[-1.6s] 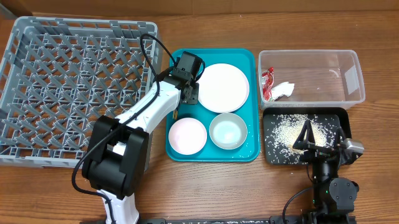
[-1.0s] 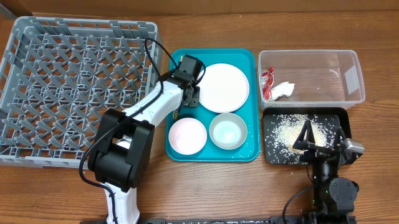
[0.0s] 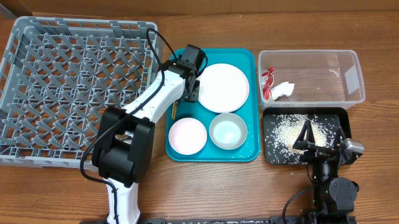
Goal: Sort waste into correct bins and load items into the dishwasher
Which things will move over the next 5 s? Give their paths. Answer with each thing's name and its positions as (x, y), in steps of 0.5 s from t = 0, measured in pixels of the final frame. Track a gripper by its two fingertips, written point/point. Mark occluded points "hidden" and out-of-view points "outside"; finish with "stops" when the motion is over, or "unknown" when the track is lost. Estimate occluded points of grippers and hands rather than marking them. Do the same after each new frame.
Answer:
wooden chopstick: (178, 88) (181, 87) (183, 87) (181, 87) hidden (141, 69) (125, 73) (133, 82) stops
robot's left gripper: (176, 93)/(188, 95) (179, 97)/(188, 98) (182, 106)/(191, 106) (181, 106)/(182, 106) (169, 76)/(169, 76) (131, 87)/(131, 87) (126, 88)/(126, 88) (131, 98)/(135, 98) (139, 84)/(155, 84) (173, 92)/(182, 93) (173, 99)/(181, 99)

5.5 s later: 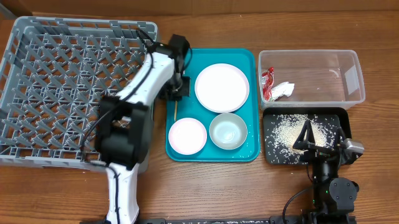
wooden chopstick: (178, 89) (151, 71) hidden hidden hidden hidden hidden hidden hidden hidden hidden
pink bowl: (188, 136) (188, 136) (188, 136) (188, 136) (188, 136) (188, 136) (186, 136) (127, 114) (111, 101) (97, 98) (87, 108)
robot's left gripper: (175, 99)/(177, 99) (149, 84)/(149, 84) (134, 90)/(143, 91) (153, 91)/(162, 92) (160, 124)/(168, 124) (162, 139)/(173, 138) (166, 137)/(166, 137) (103, 110)/(103, 110) (80, 97)/(81, 97) (94, 93)/(98, 93) (114, 93)/(114, 93)

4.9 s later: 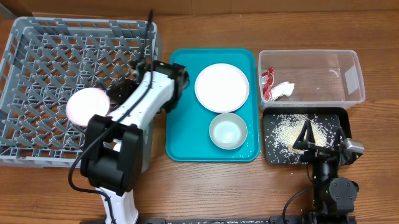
pink bowl: (88, 107) (82, 114) (84, 114) (84, 114) (83, 114) (83, 114) (83, 116) (74, 101) hidden (122, 101) (117, 99)
robot's left gripper: (108, 94)/(108, 94) (98, 98)/(110, 95) (63, 116)/(83, 102) (58, 130)/(71, 118) (57, 127)/(70, 116) (61, 134)/(68, 127) (67, 135)/(73, 128) (61, 122)/(61, 122) (105, 97)/(105, 97) (113, 100)/(113, 100) (102, 93)/(102, 93)

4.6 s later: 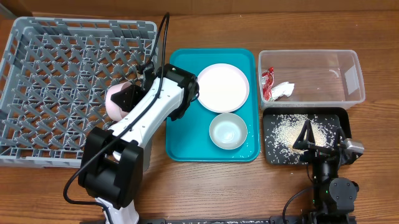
pink bowl: (122, 101) (116, 99) (111, 96) (119, 99) (130, 103) stops
pale grey bowl: (228, 131) (228, 131) (228, 131) (228, 131) (228, 131) (228, 131) (228, 131) (228, 131) (227, 131) (227, 131) (200, 114)
robot's left gripper: (112, 99)/(112, 99) (102, 93)/(102, 93) (100, 97)/(100, 97) (114, 94)/(122, 96) (126, 91)/(148, 93) (185, 100)/(208, 101) (206, 128)/(217, 128) (202, 129)/(212, 130) (206, 130)/(214, 131) (206, 132)/(211, 132) (198, 125)/(198, 125)

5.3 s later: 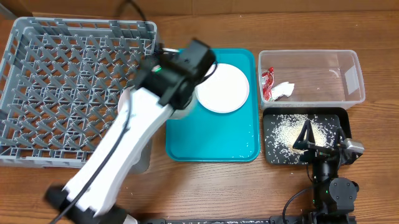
pale grey bowl: (176, 98) (86, 90) (83, 93) (86, 94) (94, 94) (104, 96) (111, 98) (115, 98) (115, 98) (115, 98) hidden
pinkish-white plate: (222, 88) (222, 88) (222, 88) (222, 88) (222, 88) (222, 88) (222, 88) (222, 88) (221, 90) (211, 100) (165, 92)
robot's left gripper: (147, 95)/(148, 95) (92, 86)/(92, 86) (69, 103)/(69, 103) (77, 98)/(77, 98) (82, 98)/(82, 98) (86, 102)/(105, 105) (95, 88)/(130, 76) (178, 88)/(206, 88) (191, 106)/(206, 104) (188, 116)/(188, 116) (139, 90)/(140, 90)

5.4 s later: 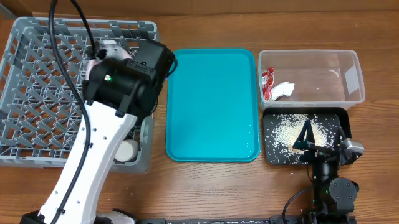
pinkish-white plate: (111, 75) (49, 78) (59, 80) (77, 77) (72, 75) (77, 88) (77, 94) stops
robot's left gripper: (90, 90)/(90, 90) (25, 97)/(25, 97) (47, 84)/(47, 84) (66, 73)/(66, 73) (53, 64)/(54, 64) (60, 72)/(60, 72) (68, 64)/(92, 70) (104, 72)/(149, 77) (154, 99)/(191, 116) (118, 88)/(159, 101) (114, 125)/(152, 133)

